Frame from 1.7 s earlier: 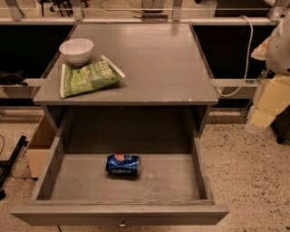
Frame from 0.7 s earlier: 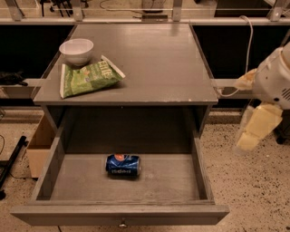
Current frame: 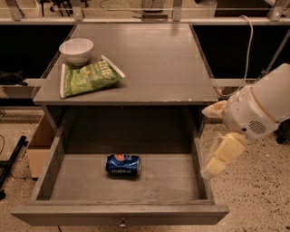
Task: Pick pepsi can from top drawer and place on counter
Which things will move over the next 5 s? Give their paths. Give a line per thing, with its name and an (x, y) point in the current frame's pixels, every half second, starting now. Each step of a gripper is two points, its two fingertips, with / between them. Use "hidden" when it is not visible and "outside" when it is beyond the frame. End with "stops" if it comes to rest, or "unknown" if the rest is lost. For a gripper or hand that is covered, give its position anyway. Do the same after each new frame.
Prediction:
robot gripper with yellow fingers: (206, 175)/(203, 112) (184, 184)/(188, 122) (171, 187)/(181, 127) (162, 186)/(177, 130) (150, 182)/(167, 129) (140, 179)/(157, 128) (138, 179)/(155, 131) (139, 181)/(157, 135) (136, 180)/(154, 137) (130, 179)/(149, 138) (124, 184)/(142, 142)

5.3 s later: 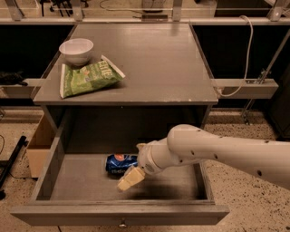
blue pepsi can: (123, 165) (121, 166) (119, 168) (119, 169) (119, 169) (124, 164) (134, 152) (140, 140) (141, 129) (141, 126) (140, 117)
robot gripper with yellow fingers: (120, 188)/(137, 146) (117, 187)/(132, 151) (117, 181)/(128, 157) (118, 177)/(126, 159) (118, 177)/(126, 159) (123, 172)/(130, 155) (133, 159)/(140, 144) (138, 147)/(145, 131) (140, 137)/(147, 121) (139, 133)/(147, 117) (139, 124)/(146, 108)

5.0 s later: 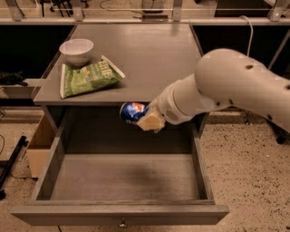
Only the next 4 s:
blue pepsi can: (140, 117) (138, 98) (141, 82) (149, 73) (154, 71) (154, 71) (154, 71) (156, 74) (158, 77)
robot gripper with yellow fingers: (139, 124)/(146, 108) (136, 104)/(143, 89) (138, 88)/(145, 72) (145, 79)/(153, 64) (151, 76)/(158, 63) (151, 76)/(158, 63) (150, 76)/(158, 63) (148, 82)/(162, 58) (145, 88)/(166, 54)

